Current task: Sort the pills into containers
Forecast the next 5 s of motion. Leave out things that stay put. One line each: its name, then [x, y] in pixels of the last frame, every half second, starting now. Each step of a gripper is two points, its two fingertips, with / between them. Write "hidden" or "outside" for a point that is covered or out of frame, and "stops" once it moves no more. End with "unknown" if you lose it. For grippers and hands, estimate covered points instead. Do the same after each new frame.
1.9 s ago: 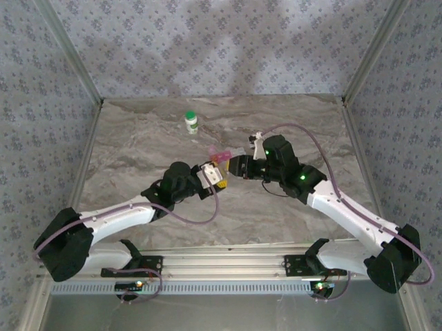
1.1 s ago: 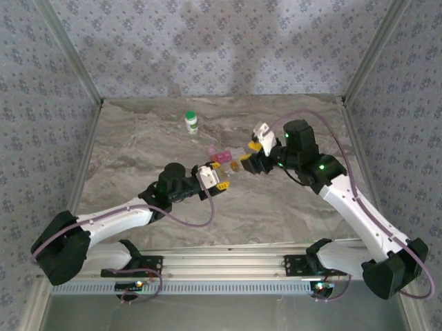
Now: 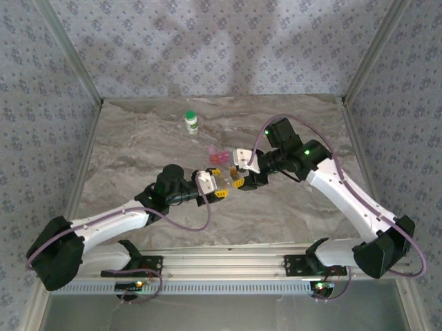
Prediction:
robot's right gripper: [233, 184]/[231, 169] [231, 184]/[230, 173] [229, 186]/[231, 178] [231, 178]/[237, 173] [235, 176]/[242, 168] [231, 176]/[238, 168] [231, 172]/[236, 171] [229, 167]/[239, 168] [228, 167]/[238, 168] [225, 172]/[236, 173] [227, 172]/[235, 173]

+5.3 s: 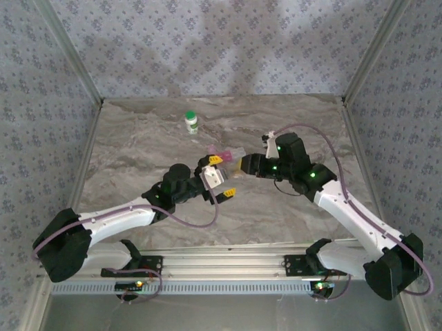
clear pill bottle with gold cap: [238, 170] [263, 143] [265, 133] [265, 128] hidden hidden hidden [265, 128] stops
pink and clear pill organizer: [227, 156] [227, 156] [227, 156] [227, 156] [227, 156] [227, 156] [227, 157] [222, 161] [215, 168] stops
robot's left gripper: [222, 162]/[234, 187] [188, 152]/[211, 167] [148, 170]/[173, 168] [150, 174]/[173, 172] [150, 175]/[173, 173] stops
robot's right gripper: [241, 163]/[249, 165] [262, 133]/[273, 133] [263, 126]/[273, 126] [257, 127]/[275, 126] [248, 127]/[265, 125] [235, 146]/[250, 144] [231, 149]/[244, 147] [228, 156]/[240, 153] [219, 162]/[231, 157] [220, 158]/[234, 154] [219, 165]/[232, 162]

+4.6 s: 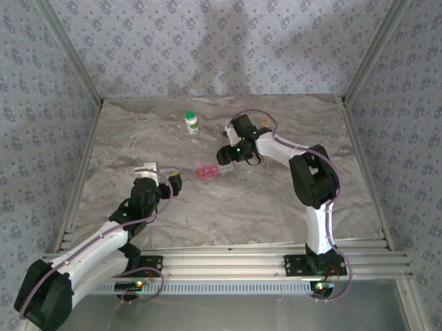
robot's left gripper: [152, 176]/[175, 174] [153, 176]/[176, 174] [160, 162]/[176, 155] [187, 155]/[191, 154] [192, 159]/[194, 158] [197, 161]/[198, 161] [198, 167]/[199, 167] stops

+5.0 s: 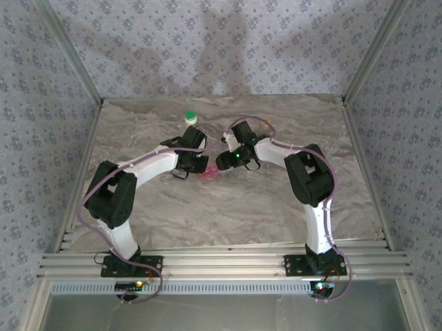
robot's left gripper: [201, 168]/[201, 168] [201, 173]/[201, 173] [195, 166]/[206, 169] [202, 159]/[210, 169] [206, 167]/[211, 178] [206, 170]/[210, 178] [206, 170]/[209, 175] [205, 169]/[209, 171] [196, 158]/[204, 161] [199, 155]/[207, 158] [176, 115]/[196, 121]
robot's right gripper: [219, 166]/[230, 163] [220, 166]/[230, 163] [220, 166]/[230, 163] [221, 165]/[230, 164] [221, 165]/[230, 164] [222, 165]/[231, 164] [222, 166]/[231, 164] [222, 166]/[231, 164] [222, 167]/[231, 164] [223, 167]/[232, 165] [226, 160]/[239, 158]

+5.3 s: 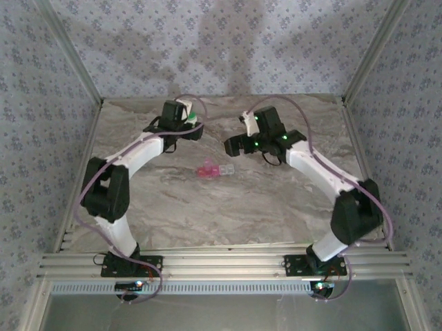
robot's left gripper: [175, 122]/[198, 127] [179, 114]/[199, 117] [186, 115]/[195, 117] [188, 124]/[196, 127] [187, 156]/[196, 159] [191, 167]/[201, 169] [196, 168]/[206, 169] [196, 175]/[205, 176] [197, 178]/[209, 179] [187, 175]/[212, 177] [135, 176]/[160, 170]
robot's right gripper: [228, 146]/[249, 140] [246, 171]/[267, 162] [244, 168]/[266, 159] [242, 168]/[264, 159] [241, 169]/[264, 158] [240, 170]/[262, 159] [239, 169]/[261, 158] [241, 168]/[264, 158] [242, 168]/[264, 158] [243, 168]/[266, 159] [242, 161]/[266, 154]

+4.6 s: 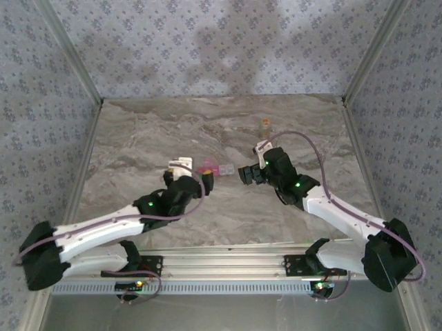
white pill bottle with green cap: hidden [204, 185] [204, 185] [204, 185] [205, 184] [206, 183] [210, 178] [218, 187] [223, 198] [222, 200] [220, 203]
robot's left gripper: [181, 170]/[207, 172] [130, 182]/[154, 175] [132, 188]/[158, 185] [131, 190]/[157, 187] [132, 191]/[158, 188] [133, 191]/[158, 189] [156, 189]/[179, 195] [191, 190]/[204, 212] [218, 193]/[222, 217] [226, 198]/[226, 218] [225, 201]/[225, 218]
robot's right gripper: [243, 168]/[267, 159] [236, 163]/[260, 157] [194, 176]/[218, 170] [197, 181]/[214, 177] [199, 180]/[216, 176] [201, 187]/[213, 183] [205, 187]/[211, 177] [228, 201]/[222, 187] [229, 205]/[220, 192] [228, 207]/[219, 194] [227, 210]/[217, 197]

